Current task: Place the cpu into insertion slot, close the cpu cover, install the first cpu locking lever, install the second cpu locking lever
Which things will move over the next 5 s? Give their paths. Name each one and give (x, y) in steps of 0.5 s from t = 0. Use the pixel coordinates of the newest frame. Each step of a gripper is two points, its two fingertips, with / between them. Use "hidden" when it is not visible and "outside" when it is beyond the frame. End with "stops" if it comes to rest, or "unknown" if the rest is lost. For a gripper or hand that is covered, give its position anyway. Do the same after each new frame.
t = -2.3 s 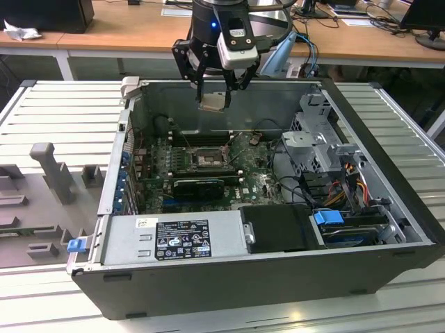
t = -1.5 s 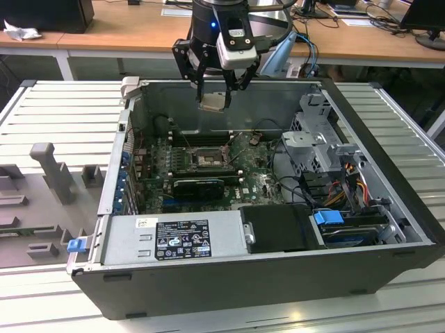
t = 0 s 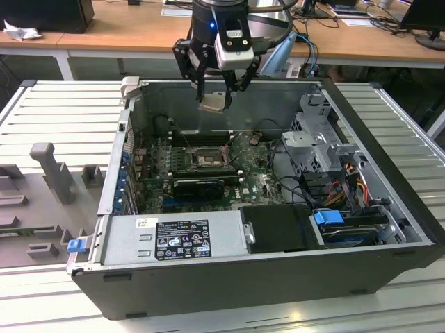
silver CPU chip: (213, 103) (213, 103) (214, 103) (214, 103) (215, 104) (216, 104) (217, 105) (217, 106) (218, 108) (218, 110) (217, 112)
gripper: (226, 106)/(203, 101) (226, 107)/(203, 102) (226, 107)/(204, 101) (227, 108)/(205, 101) (227, 109)/(206, 101) (227, 111)/(208, 101) (227, 112)/(210, 102) (227, 114)/(211, 102) (227, 115)/(213, 102) (226, 117)/(213, 104) (224, 121)/(213, 107)

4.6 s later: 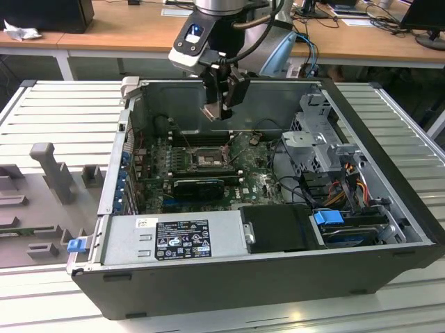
silver CPU chip: (218, 110) (217, 112) (217, 114) (217, 118) (218, 121) (218, 123) (218, 126) (218, 129) (218, 132) (216, 137) (213, 142)
gripper: (225, 118)/(213, 105) (223, 121)/(213, 107) (223, 122)/(215, 108) (222, 126)/(216, 111) (221, 130)/(217, 115) (220, 132)/(217, 118) (220, 134)/(216, 119) (220, 138)/(216, 123) (219, 141)/(218, 126) (218, 145)/(216, 131) (214, 151)/(212, 137)

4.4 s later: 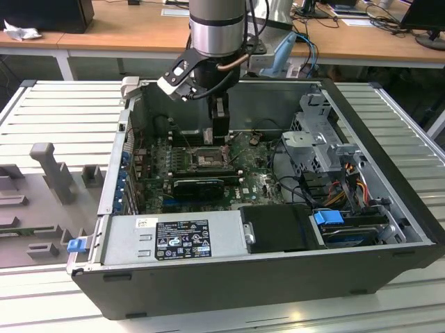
silver CPU chip: (217, 136) (214, 141) (212, 144) (211, 147) (211, 148) (210, 152) (209, 155) stops
gripper: (218, 144)/(217, 130) (214, 151)/(212, 136) (213, 154)/(211, 140) (212, 156)/(211, 141) (211, 156)/(210, 142) (210, 161)/(209, 147) (210, 163)/(209, 150) stops

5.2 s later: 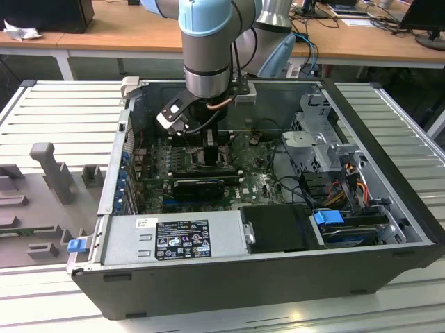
gripper: (210, 167)/(209, 151) (210, 166)/(209, 150) (210, 163)/(209, 151) (210, 157)/(210, 155) (210, 155)/(210, 155) (210, 154)/(210, 154) (214, 154)/(214, 154) (215, 154)/(215, 154) (215, 154)/(215, 154) (216, 149)/(216, 149) (216, 142)/(216, 142)

